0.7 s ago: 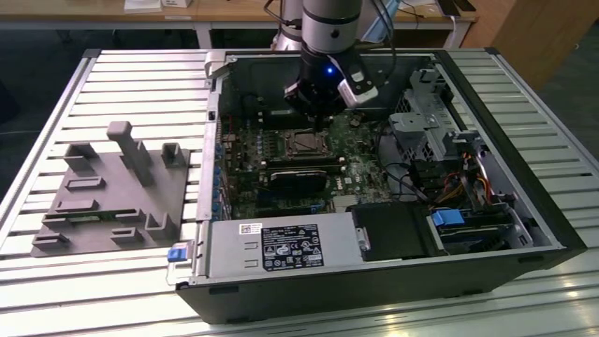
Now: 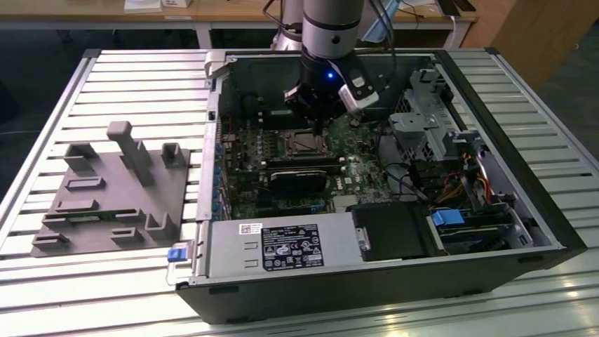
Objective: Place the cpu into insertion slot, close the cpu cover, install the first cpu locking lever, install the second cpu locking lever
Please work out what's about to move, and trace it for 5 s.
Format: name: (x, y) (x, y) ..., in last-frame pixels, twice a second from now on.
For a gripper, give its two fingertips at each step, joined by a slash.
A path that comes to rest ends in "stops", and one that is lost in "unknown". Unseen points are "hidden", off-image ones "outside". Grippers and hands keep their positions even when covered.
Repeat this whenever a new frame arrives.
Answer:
gripper: (317, 137)/(316, 137) (317, 142)/(316, 142) (317, 146)/(317, 146) (317, 146)/(316, 146) (317, 151)/(316, 151) (314, 153)/(313, 153) (306, 154)/(306, 154) (301, 155)/(300, 155) (299, 156)/(298, 156) stops

